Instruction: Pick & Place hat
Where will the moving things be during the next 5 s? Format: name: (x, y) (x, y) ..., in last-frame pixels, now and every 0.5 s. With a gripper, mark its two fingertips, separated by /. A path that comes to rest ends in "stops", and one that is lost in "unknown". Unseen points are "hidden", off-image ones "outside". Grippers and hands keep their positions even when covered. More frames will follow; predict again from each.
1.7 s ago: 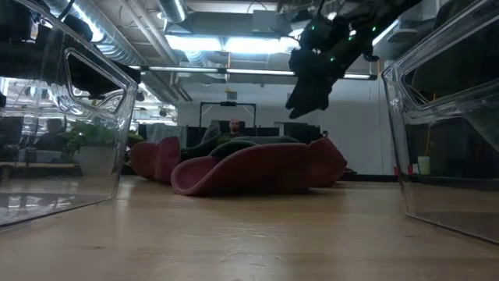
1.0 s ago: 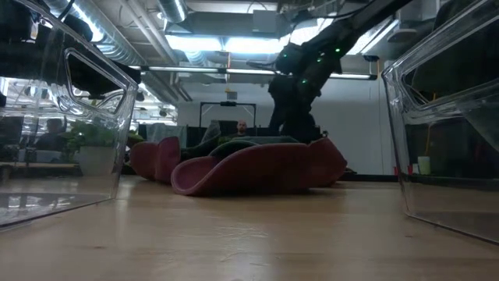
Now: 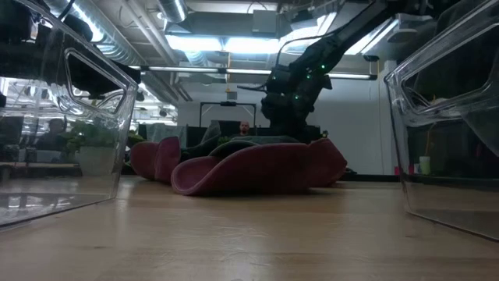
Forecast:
gray cap: (258, 155) (258, 155) (258, 155) (258, 153) (254, 140) (267, 114) (284, 77) (302, 37) (326, 2) hidden hidden
robot's right gripper: (268, 150)/(276, 160) (269, 152)/(276, 160) (270, 154)/(273, 157) (270, 150)/(272, 152) (272, 116)/(273, 118) (275, 71)/(275, 74) (290, 19)/(289, 22) outside outside outside outside

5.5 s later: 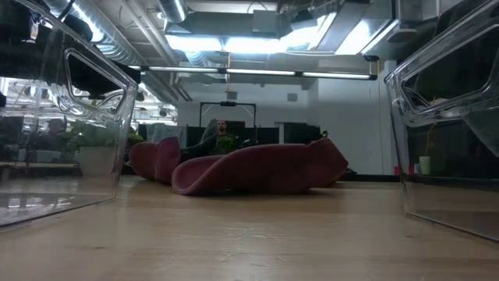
gray cap: hidden hidden hidden hidden (477, 33) (463, 53) (460, 56) stops
robot's right gripper: outside outside outside outside outside outside outside outside outside outside/(472, 39) outside/(402, 23)

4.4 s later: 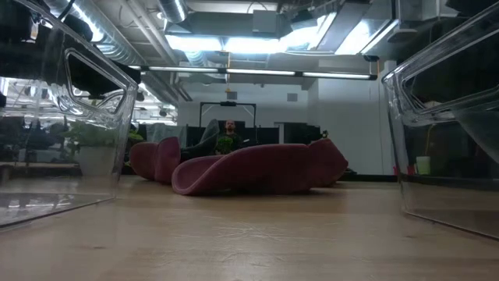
maroon cap: (260, 168) (260, 168) (260, 168) (260, 168) (260, 168) (260, 168) (260, 169) (264, 154) (279, 101) (317, 52) (284, 108)
robot's right gripper: outside/(488, 34) outside/(415, 27) (371, 11)/(353, 28) (316, 40)/(306, 52) (317, 98)/(305, 110) (334, 142)/(323, 151) (326, 161)/(319, 166) (323, 148)/(322, 149) outside outside (297, 33)/(297, 35)

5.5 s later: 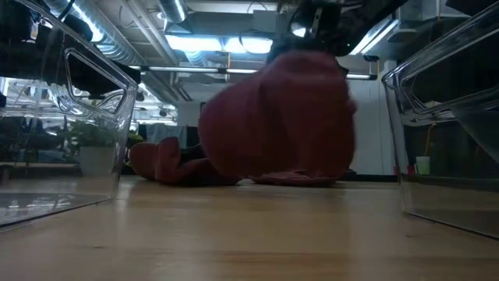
maroon cap: (280, 118) (271, 131) (259, 94) (249, 65) (239, 40) (229, 22) (218, 14) (207, 7) (207, 4) (218, 7) (224, 8)
robot's left gripper: (139, 90)/(139, 84) (139, 90)/(139, 85) (139, 90)/(139, 85) (139, 90)/(139, 84) (137, 66)/(130, 45) (135, 41)/(127, 17) (154, 25)/(144, 0) outside outside (175, 22)/outside (187, 15)/outside
robot's right gripper: (287, 56)/(287, 57) (290, 101)/(290, 104) (278, 37)/(277, 39) outside outside outside outside outside outside stops

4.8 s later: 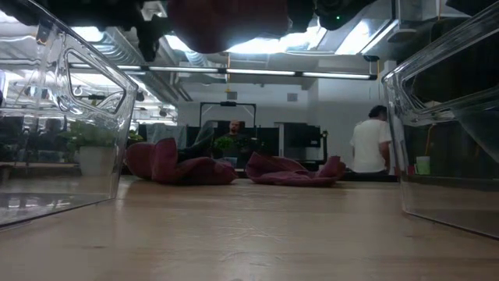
maroon cap: (227, 9) (221, 7) (212, 4) (214, 0) (214, 0) hidden hidden (211, 0) (211, 0) (212, 0) (216, 0)
robot's left gripper: (187, 29)/(182, 6) outside outside outside outside outside outside outside outside outside outside

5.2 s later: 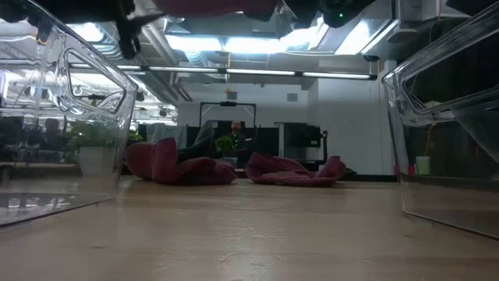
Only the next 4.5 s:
maroon cap: (217, 0) (246, 5) (249, 8) (218, 3) (196, 0) (211, 0) (230, 0) hidden hidden hidden
robot's left gripper: (167, 21)/outside (170, 24)/(165, 3) (195, 10)/outside (213, 8)/outside outside outside outside outside outside outside

